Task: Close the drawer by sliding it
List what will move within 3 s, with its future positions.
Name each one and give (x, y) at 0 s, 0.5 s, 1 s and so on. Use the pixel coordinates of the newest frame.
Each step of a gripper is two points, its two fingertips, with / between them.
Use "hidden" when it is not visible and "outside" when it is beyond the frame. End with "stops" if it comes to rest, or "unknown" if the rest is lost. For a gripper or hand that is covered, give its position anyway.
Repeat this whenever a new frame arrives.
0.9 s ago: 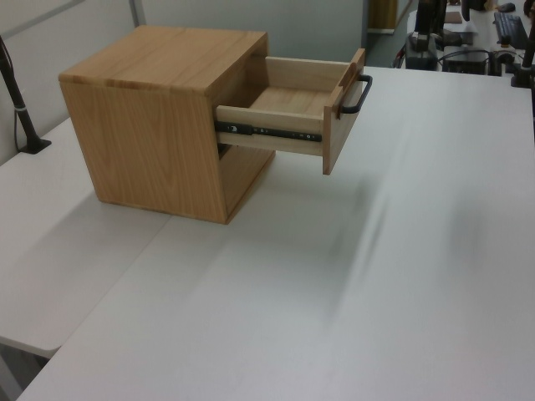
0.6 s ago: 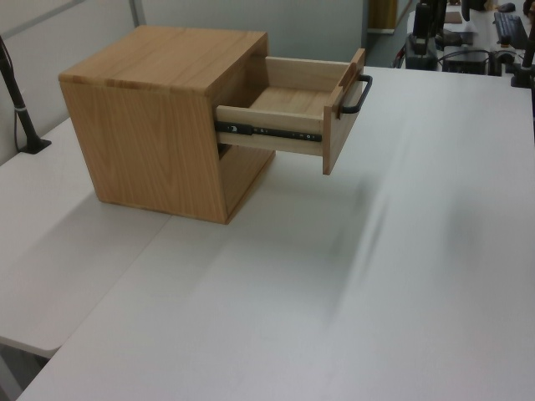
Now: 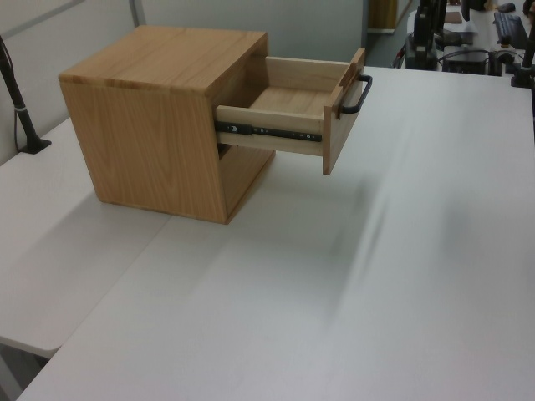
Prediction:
wooden drawer with black handle: (294, 107) (294, 107) (290, 107) (249, 102) (210, 98) (194, 96) (194, 96)
gripper: (426, 49)/(420, 61) (418, 78)/(418, 79) (373, 101)/(373, 101) (320, 99)/(320, 99) (275, 94)/(275, 94) (257, 96)/(257, 96) (303, 92)/(302, 93)

